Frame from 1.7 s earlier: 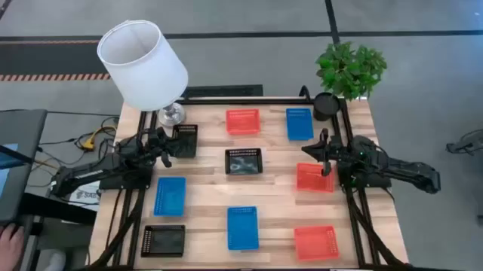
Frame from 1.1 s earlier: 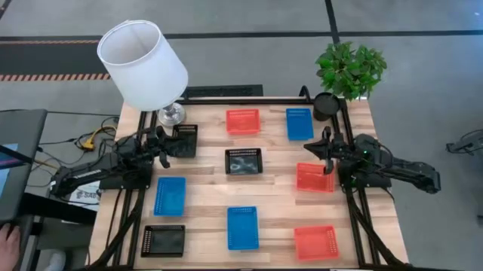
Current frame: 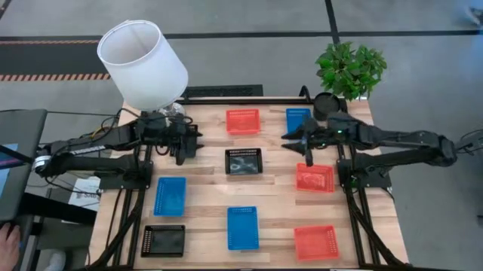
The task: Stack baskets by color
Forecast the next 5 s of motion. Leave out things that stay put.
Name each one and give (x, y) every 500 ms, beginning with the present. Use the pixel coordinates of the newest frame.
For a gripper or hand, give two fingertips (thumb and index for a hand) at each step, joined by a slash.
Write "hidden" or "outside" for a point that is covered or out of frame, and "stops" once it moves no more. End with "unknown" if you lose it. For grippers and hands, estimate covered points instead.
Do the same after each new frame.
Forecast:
robot's left gripper: (204, 137)/(205, 146) (210, 146)/(211, 155) (206, 148)/(207, 157) (203, 146)/(205, 155) (198, 177)/(196, 186) (176, 220)/(170, 230) (180, 218)/(176, 229) (189, 176)/(190, 187) (181, 145)/(184, 155) (178, 142)/(179, 153) (178, 144)/(179, 154)
robot's right gripper: (280, 147)/(280, 138) (262, 159)/(263, 150) (269, 168)/(270, 159) (300, 178)/(301, 168) (280, 185)/(280, 176) (274, 188)/(273, 178) (263, 185)/(263, 176) (224, 155)/(228, 150) (196, 148)/(204, 146) (191, 144)/(199, 144) (192, 146)/(200, 146)

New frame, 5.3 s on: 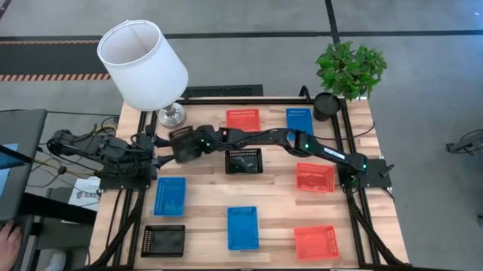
black plastic basket: (185, 144) (180, 135) (225, 142) (244, 154) (245, 158) stops
robot's left gripper: (178, 144)/(179, 154) (178, 144)/(179, 154) (177, 139)/(179, 149) (176, 133)/(179, 142) stops
robot's right gripper: (192, 148)/(197, 148) (192, 139)/(193, 139) (239, 136)/(239, 136) (253, 142)/(253, 142) (247, 151)/(247, 151) (247, 151)/(247, 151) (246, 149)/(246, 149) (247, 151)/(247, 148) (247, 154)/(246, 146) (245, 150)/(245, 143) (246, 147)/(246, 147)

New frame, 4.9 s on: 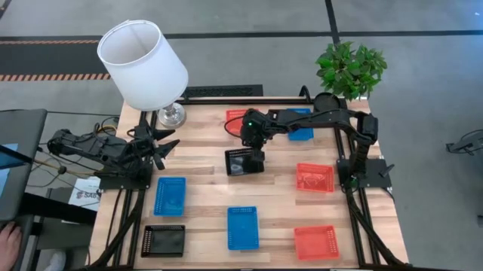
blue plastic basket: (243, 228) (243, 228) (243, 228) (243, 228) (243, 228) (243, 228) (256, 206) (279, 149) (295, 121) (299, 120) (300, 122)
robot's left gripper: (176, 131)/(180, 140) (177, 134)/(181, 142) (186, 146)/(188, 155) (186, 159)/(185, 170) (186, 160)/(186, 171) (186, 160)/(186, 171) (186, 159)/(186, 170) (187, 149)/(188, 160) (184, 139)/(188, 148) stops
robot's right gripper: (246, 147)/(246, 146) (246, 147)/(246, 147) (247, 170)/(247, 168) (243, 207)/(243, 199) (244, 214)/(244, 201) (243, 213)/(243, 206) (251, 192)/(251, 192) (283, 128)/(283, 128) (299, 104)/(299, 104) stops

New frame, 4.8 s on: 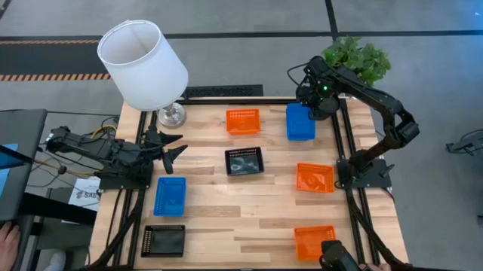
hand on the right: (362, 269)/(359, 265) (359, 269)/(355, 263) (356, 269)/(351, 260) (353, 269)/(346, 258) (347, 269)/(343, 263) outside outside outside outside outside outside
robot's left gripper: (183, 136)/(188, 145) (183, 136)/(188, 145) (183, 136)/(188, 145) (183, 136)/(188, 145) (184, 138)/(188, 147) (192, 155)/(192, 166) (197, 172)/(195, 183) (199, 174)/(197, 184) (200, 170)/(200, 180) stops
robot's right gripper: (301, 106)/(301, 106) (301, 108)/(301, 106) (301, 109)/(301, 106) (301, 110)/(301, 103) (295, 118)/(295, 109) (281, 146)/(283, 138) (277, 174)/(281, 167) (305, 223)/(306, 214) (317, 230)/(316, 221) (315, 232)/(314, 224) (316, 231)/(316, 230)

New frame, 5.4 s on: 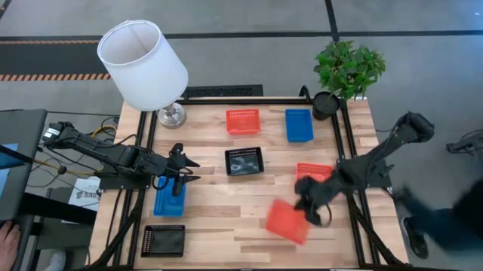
red-orange plastic basket: (289, 221) (251, 154) (243, 119) stops
robot's left gripper: (200, 166)/(201, 176) (200, 167)/(200, 177) (200, 160)/(202, 170) (199, 152)/(203, 160) (199, 151)/(203, 159) (199, 151)/(203, 159) (199, 152)/(203, 159) (199, 152)/(203, 160) (199, 152)/(203, 160) (201, 158)/(203, 167) (199, 178)/(198, 187)
robot's right gripper: (293, 210)/(293, 209) (262, 146)/(262, 145) (249, 110)/(249, 110) (248, 108)/(248, 108) (247, 109)/(247, 109) (244, 105)/(244, 105) (247, 108)/(247, 108) (247, 111)/(247, 108) (255, 112)/(255, 107) (276, 141)/(277, 137) (285, 167)/(285, 162)

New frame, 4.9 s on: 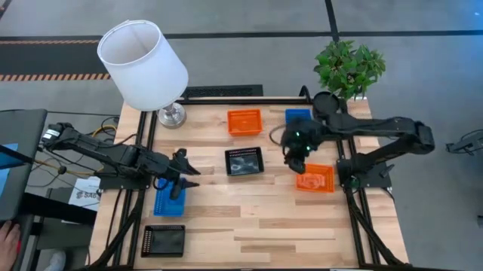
blue plastic basket: (170, 196) (170, 196) (170, 196) (171, 197) (186, 187) (218, 165) (249, 149) (281, 133) (294, 125) (294, 122) (298, 120)
robot's left gripper: (200, 175)/(199, 185) (184, 173)/(185, 183) (178, 172)/(179, 182) (180, 179)/(180, 184) (189, 168)/(189, 168) (224, 142)/(224, 142) (265, 123)/(265, 123) (292, 109)/(292, 109) (295, 104)/(295, 104) stops
robot's right gripper: (283, 163)/(284, 159) (285, 170)/(286, 165) (289, 169)/(289, 163) (291, 170)/(292, 165) (291, 169)/(292, 164) (296, 161)/(297, 155) (306, 160)/(309, 155) (317, 147)/(320, 145) stops

